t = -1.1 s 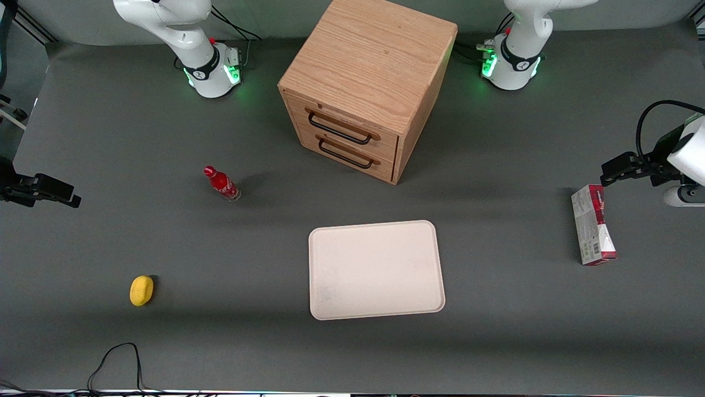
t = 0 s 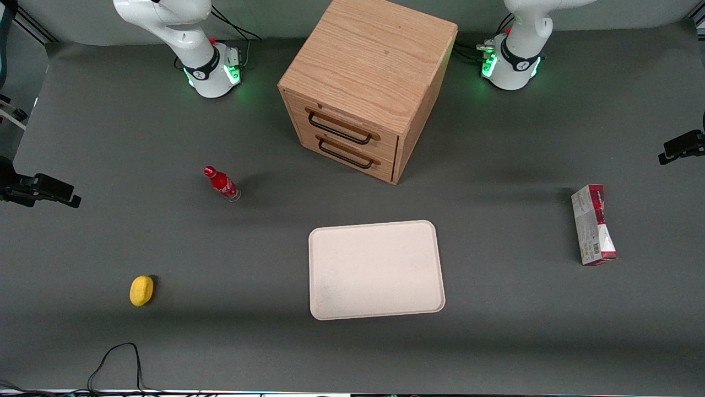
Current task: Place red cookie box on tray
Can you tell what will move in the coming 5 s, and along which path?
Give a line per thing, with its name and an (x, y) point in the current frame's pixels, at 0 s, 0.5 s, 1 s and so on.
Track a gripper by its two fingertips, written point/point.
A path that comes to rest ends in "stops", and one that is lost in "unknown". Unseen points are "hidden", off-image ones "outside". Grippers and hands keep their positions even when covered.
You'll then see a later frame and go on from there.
red cookie box: (594, 225) (594, 225) (594, 225) (594, 225) (597, 225) (600, 226) (604, 225) (616, 216) (629, 207) (532, 217) (450, 225)
gripper: (662, 161)/outside (622, 181)/(661, 182) (594, 198)/(629, 201) (585, 210)/(618, 212) (581, 215)/(613, 218) (589, 218)/(600, 219) (612, 221)/(612, 221) (683, 194)/(685, 194) (660, 193)/(662, 193) (529, 212)/(530, 212) (445, 209)/(446, 209)

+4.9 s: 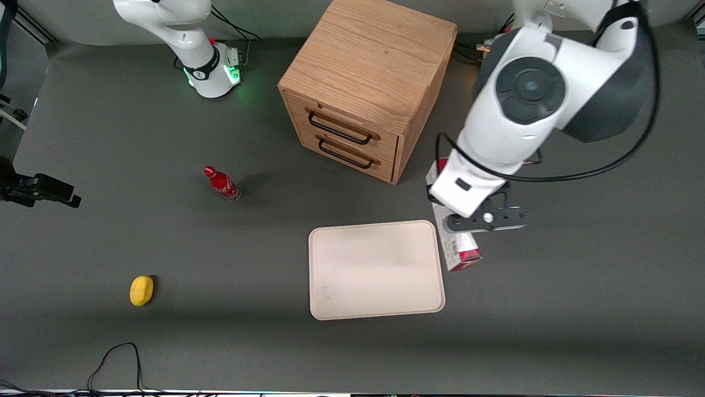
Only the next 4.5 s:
red cookie box: (454, 215) (440, 249) (430, 265) stops
gripper: (455, 206)/(456, 206) (438, 243)/(439, 243) (428, 262)/(429, 262) (428, 264)/(430, 264) (422, 259)/(451, 257) (470, 207)/(516, 201) (559, 198)/(606, 194) (597, 195)/(643, 191) (598, 191)/(644, 187) (597, 185)/(643, 183)

